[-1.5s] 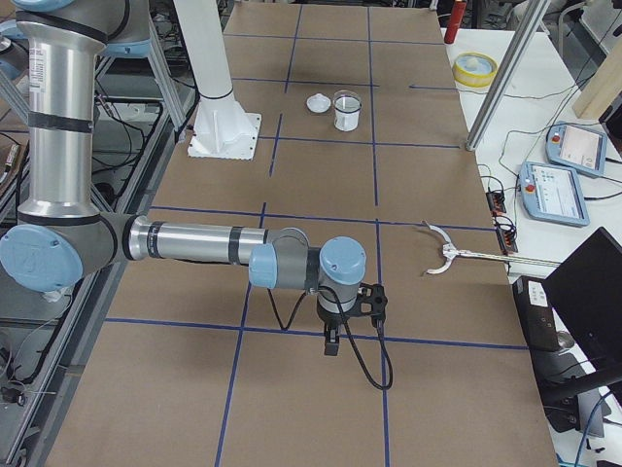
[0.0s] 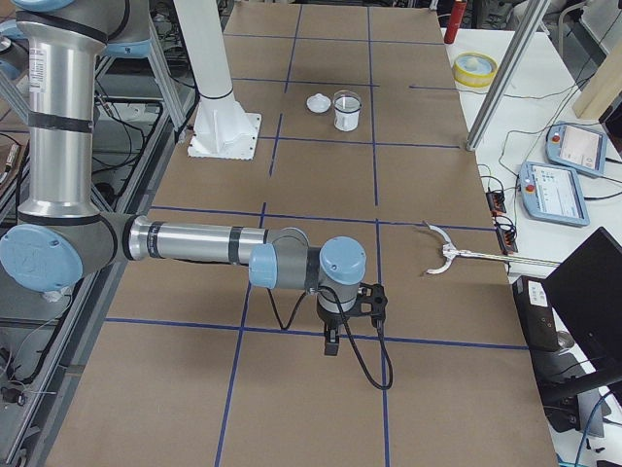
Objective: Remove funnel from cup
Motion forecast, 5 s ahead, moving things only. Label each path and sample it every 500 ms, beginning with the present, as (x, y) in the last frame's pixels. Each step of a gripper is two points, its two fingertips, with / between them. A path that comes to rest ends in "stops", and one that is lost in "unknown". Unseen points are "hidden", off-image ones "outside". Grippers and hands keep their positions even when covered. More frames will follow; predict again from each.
clear funnel: (347, 101) (347, 101) (347, 101) (347, 101) (347, 101) (347, 101) (347, 101) (348, 101) (362, 89) (375, 76) (387, 68)
robot's left gripper: outside outside (391, 18)/(390, 25) (371, 57)/(378, 65) (358, 86)/(366, 97) (349, 103)/(355, 113) (350, 109)/(352, 114) (351, 111)/(351, 111) (349, 98)/(349, 98) (367, 69)/(367, 69) (403, 66)/(403, 66)

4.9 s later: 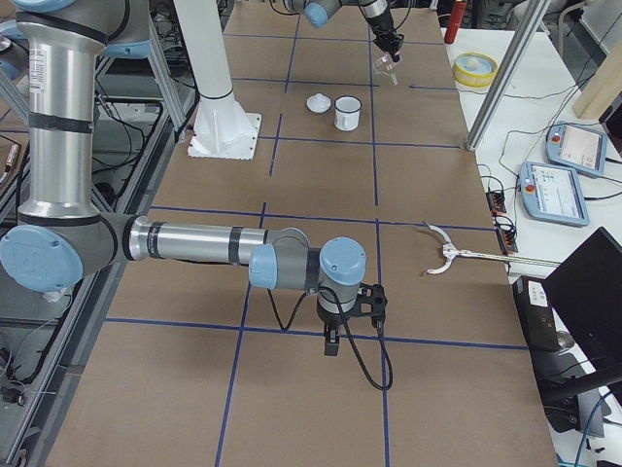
clear funnel: (386, 66) (393, 76) (401, 86) (408, 94) (409, 97) stops
robot's left gripper: (395, 65)/(395, 65) (422, 75)/(423, 74) (416, 83)/(417, 83) (413, 88)/(414, 88) (412, 90)/(413, 89) (407, 87)/(417, 85) (378, 70)/(387, 74) (355, 60)/(358, 69) (332, 76)/(332, 87) (322, 89)/(321, 99) (321, 94)/(320, 104)

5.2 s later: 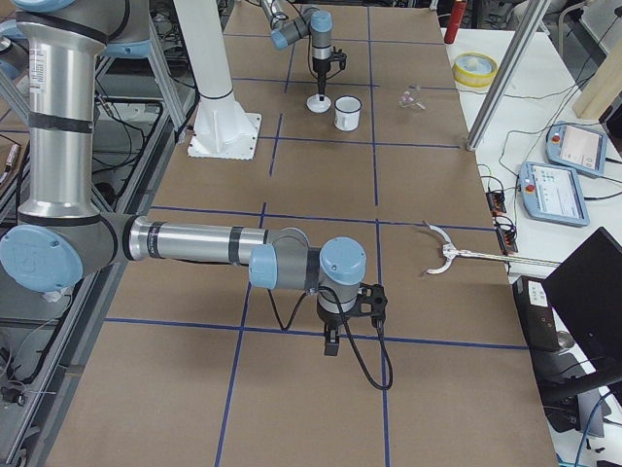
white lid with knob: (319, 103) (319, 103) (321, 100) (326, 92) (332, 83) (341, 86) (351, 91) (353, 95) (349, 98) stops
robot's left gripper: (320, 95)/(320, 104) (320, 95)/(319, 104) (318, 98)/(318, 104) (317, 93)/(317, 98) (327, 80)/(328, 84) (348, 79)/(350, 83) (354, 88)/(357, 92) (351, 92)/(353, 97) (347, 95)/(349, 100) stops

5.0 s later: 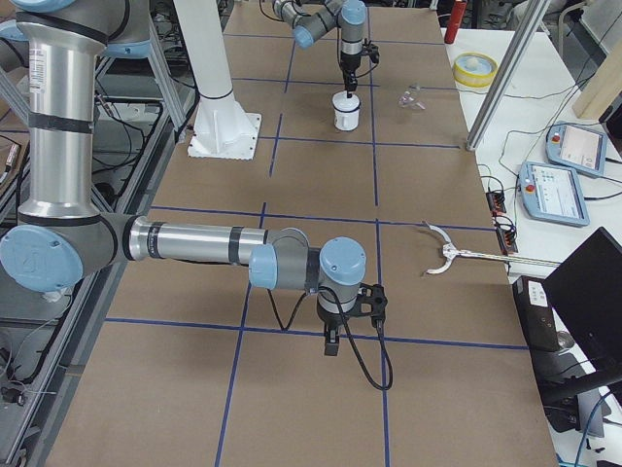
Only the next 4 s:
robot's left gripper: (345, 96)/(347, 101) (345, 96)/(347, 101) (345, 91)/(350, 102) (348, 85)/(354, 96) (359, 63)/(363, 73) (387, 8)/(384, 18) outside outside outside

